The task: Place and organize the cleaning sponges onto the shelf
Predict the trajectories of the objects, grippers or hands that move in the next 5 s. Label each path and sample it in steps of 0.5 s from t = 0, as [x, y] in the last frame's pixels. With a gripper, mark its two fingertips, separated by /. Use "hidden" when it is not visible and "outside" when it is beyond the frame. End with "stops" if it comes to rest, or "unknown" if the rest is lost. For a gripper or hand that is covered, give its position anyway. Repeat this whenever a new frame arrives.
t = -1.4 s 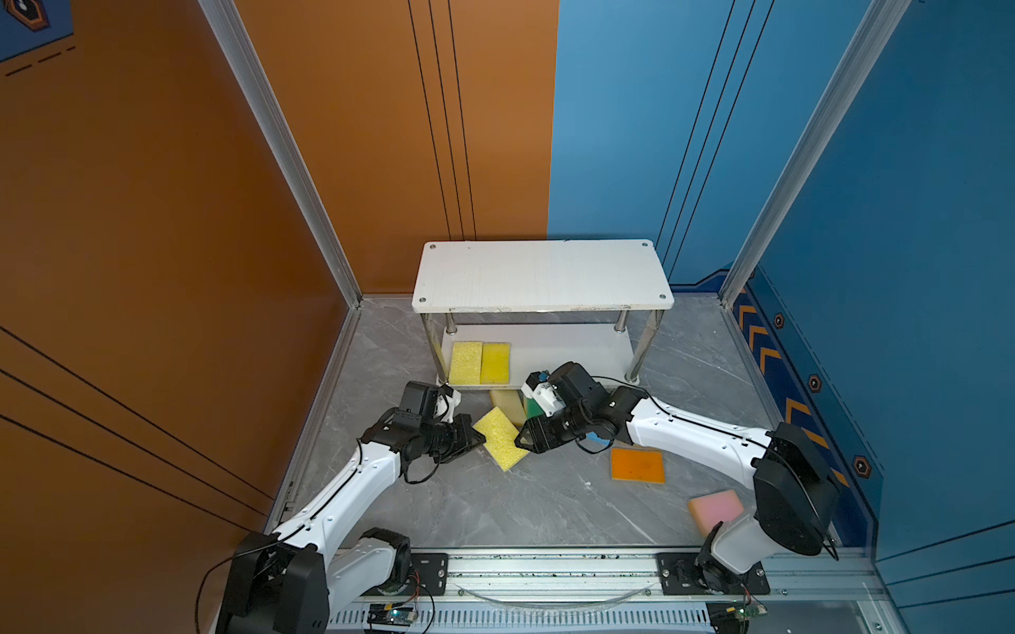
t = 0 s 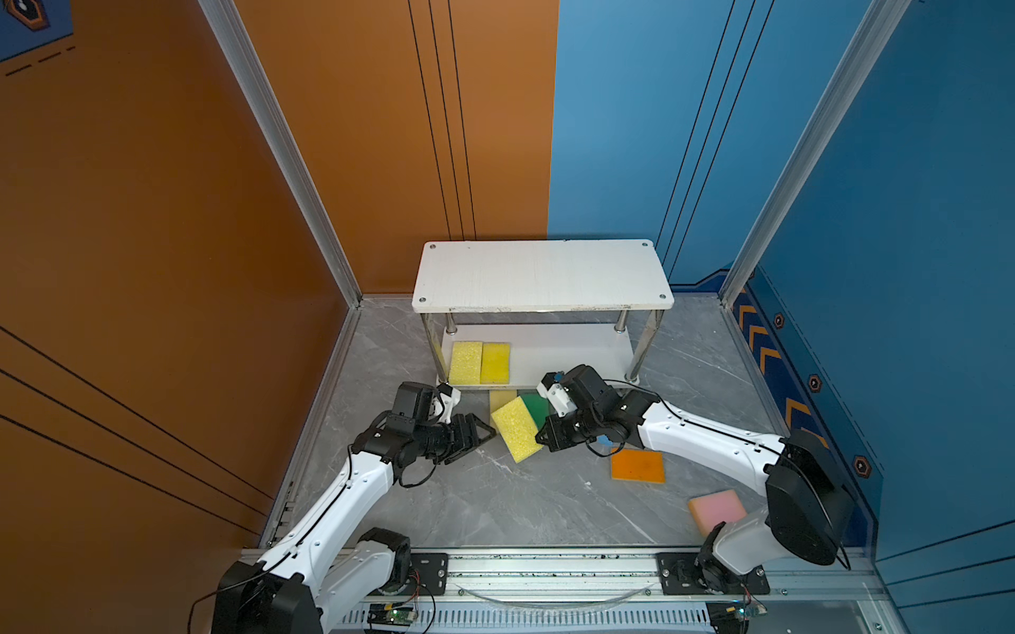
light yellow sponge: [517, 430] [520, 403] [524, 377] [526, 357] stops
robot's left gripper: [477, 444]/[495, 433] [459, 434]/[479, 419] [454, 440]/[473, 423] [454, 441]/[473, 423] [454, 441]/[473, 423] [455, 442]/[474, 424] [469, 450]/[491, 435] [473, 452]/[493, 440] [483, 432]/[500, 425] [491, 427]/[495, 426] [490, 436]/[491, 436]
robot's right gripper: [538, 439]/[538, 439] [551, 390]/[552, 391] [541, 372]/[542, 373] [536, 370]/[537, 370] [531, 372]/[538, 374] [531, 369]/[549, 375] [532, 375]/[555, 381] [532, 405]/[556, 408] [539, 420]/[563, 421] [546, 421]/[570, 423] [530, 431]/[554, 432]

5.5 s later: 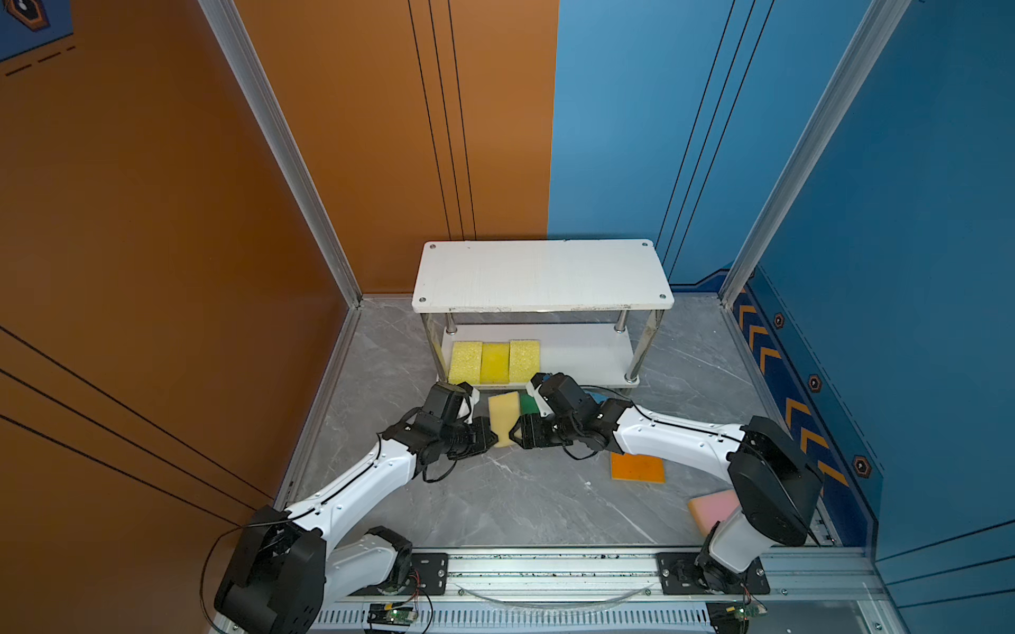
tan sponge: [504, 418] [506, 420] [523, 403] [544, 380] [565, 357] [555, 361] stops
robot's left gripper: [496, 439]/[497, 439] [498, 441]/[499, 441] [485, 442]/[507, 434] [469, 434]/[492, 422] [465, 439]/[487, 426] [465, 440]/[487, 428] [471, 446]/[494, 434] [472, 446]/[496, 435] [485, 445]/[508, 435] [509, 431]/[527, 427] [522, 425]/[535, 424]
robot's right gripper: [511, 436]/[531, 434] [517, 432]/[521, 431] [537, 415]/[538, 415] [578, 371]/[579, 371] [575, 368]/[575, 368] [561, 369]/[575, 371] [556, 365]/[574, 367] [550, 358]/[568, 361] [551, 357]/[574, 361] [564, 373]/[588, 375] [571, 396]/[597, 398]

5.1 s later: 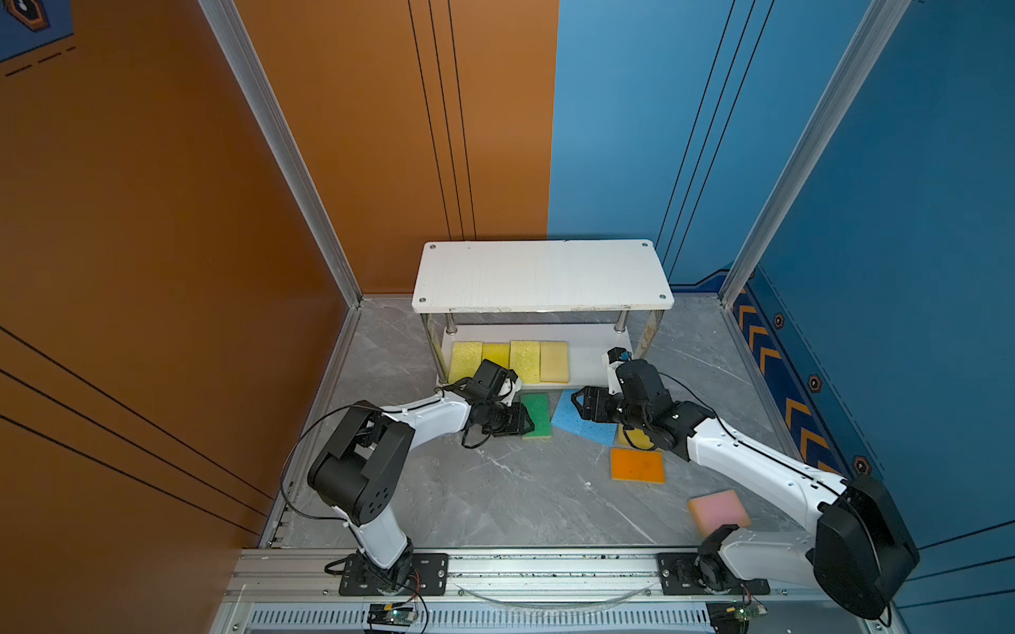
green sponge: [536, 415] [534, 415] [533, 418] [529, 418] [526, 418] [525, 418] [542, 403] [561, 384] [573, 370] [585, 355] [583, 356]
robot's left gripper: [521, 428]/[534, 428] [523, 432]/[530, 431] [524, 435]/[525, 435] [518, 441]/[519, 441] [519, 439]/[520, 439] [519, 440]/[520, 440] [509, 440]/[526, 436] [488, 434]/[512, 427] [482, 438]/[507, 430] stops
robot's right gripper: [572, 398]/[598, 399] [573, 398]/[598, 400] [572, 404]/[598, 405] [539, 438]/[565, 435] [532, 430]/[551, 429] [533, 426]/[539, 426] [543, 418]/[544, 418] [595, 376]/[596, 376] [602, 367]/[603, 367] [593, 363]/[594, 363] [586, 362]/[595, 363]

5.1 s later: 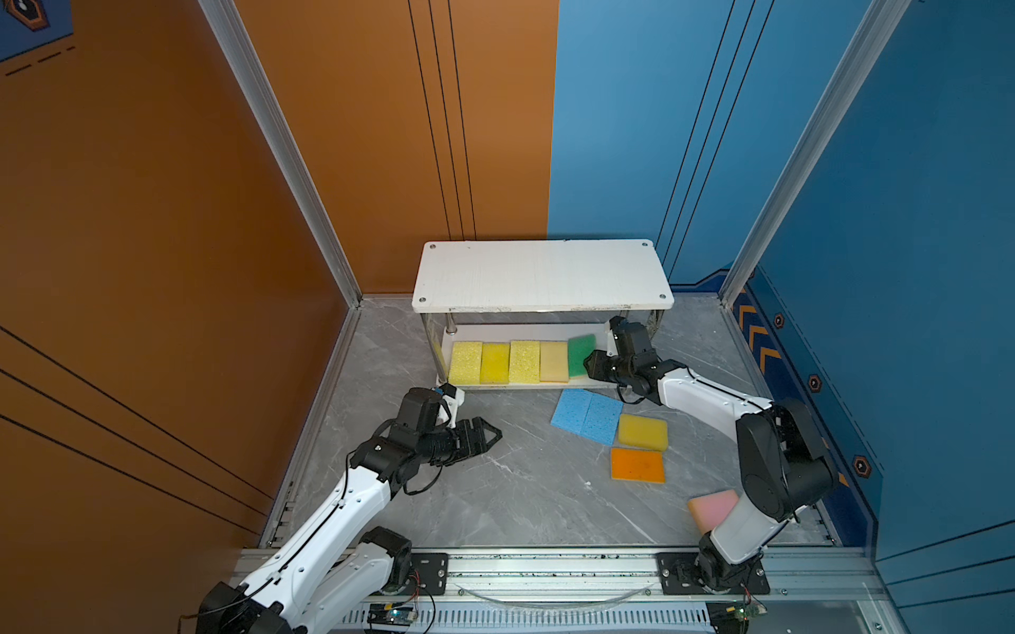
orange sponge: [638, 464] [638, 464] [638, 464] [638, 464] [635, 465] [620, 470] [609, 474] stops
robot's left gripper: [477, 444]/[501, 434] [476, 444]/[500, 434] [484, 448]/[509, 437] [527, 456]/[555, 449] [533, 452]/[562, 445] [519, 442]/[545, 433] [499, 441]/[526, 428] [499, 451]/[526, 436] [506, 460]/[533, 445] stops
robot's right gripper: [585, 362]/[597, 364] [585, 365]/[605, 368] [595, 389]/[621, 392] [630, 446]/[667, 459] [631, 464]/[669, 480] [575, 494]/[615, 498] [582, 458]/[623, 465] [591, 445]/[629, 449] [580, 450]/[616, 452] [592, 460]/[630, 461] [589, 468]/[624, 470]

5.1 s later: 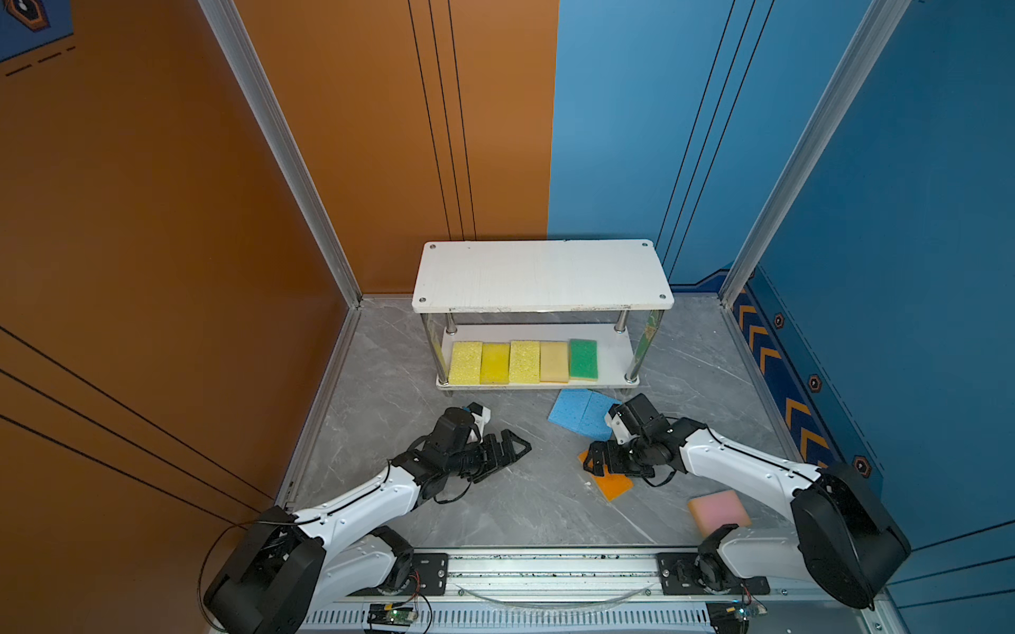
orange sponge: [606, 474] [593, 475] [586, 473] [581, 468] [568, 456] [541, 444] [528, 440] [527, 437] [525, 430] [518, 416] [516, 414]
robot's left gripper: [503, 462]/[530, 447] [503, 461]/[529, 446] [503, 456]/[528, 440] [501, 453]/[526, 436] [503, 445]/[526, 430] [516, 431]/[534, 421] [522, 416]/[524, 415] [522, 413]/[523, 412] [518, 405]/[519, 404] [510, 392]/[511, 391] [508, 390]/[508, 389]
robot's right gripper: [585, 468]/[620, 470] [580, 475]/[609, 476] [583, 479]/[599, 478] [589, 474]/[591, 474] [576, 456]/[578, 456] [541, 446]/[542, 446] [534, 442]/[535, 443] [532, 440]/[533, 440] [528, 429]/[550, 431] [528, 434]/[543, 436] [527, 438]/[532, 438]

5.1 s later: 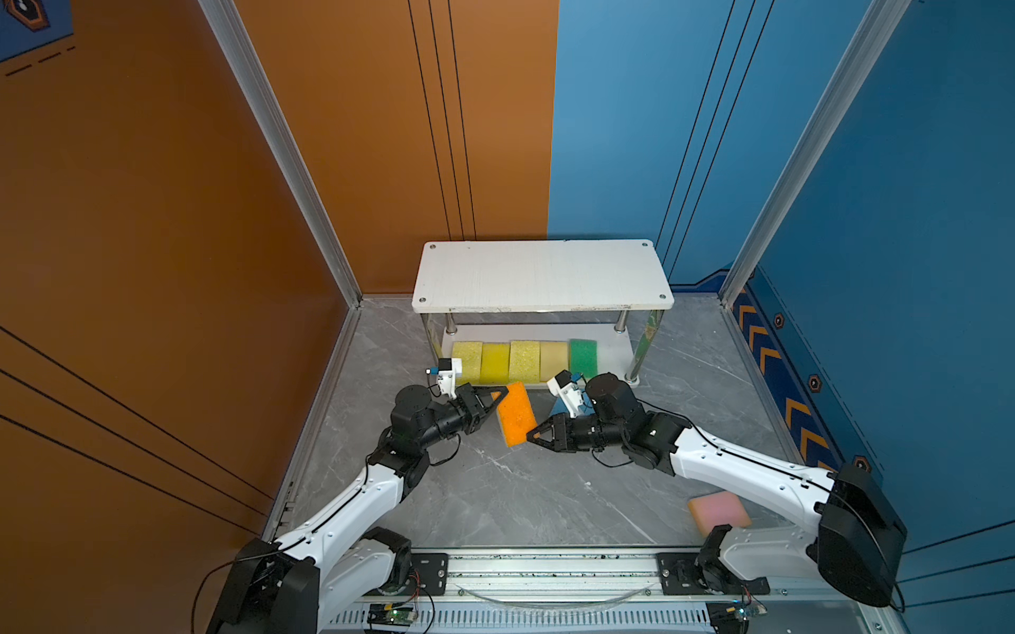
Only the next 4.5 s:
orange sponge: [515, 414] [516, 410] [494, 358] [458, 303] [432, 277] stops
robot's left gripper: [506, 391]/[507, 390] [492, 394]/[495, 383] [457, 412]/[470, 398] [453, 432]/[471, 416] [451, 438]/[470, 421] [450, 438]/[468, 420] [421, 400]/[438, 378] [372, 349]/[388, 322] [370, 294]/[383, 268] [396, 281]/[410, 258]
robot's right gripper: [527, 438]/[531, 438] [531, 434]/[533, 434] [518, 404]/[519, 404] [465, 309]/[467, 310] [442, 300]/[444, 301] [433, 294]/[447, 302] [451, 311]/[471, 319] [458, 289]/[477, 295] [446, 290]/[465, 295] [448, 281]/[467, 287]

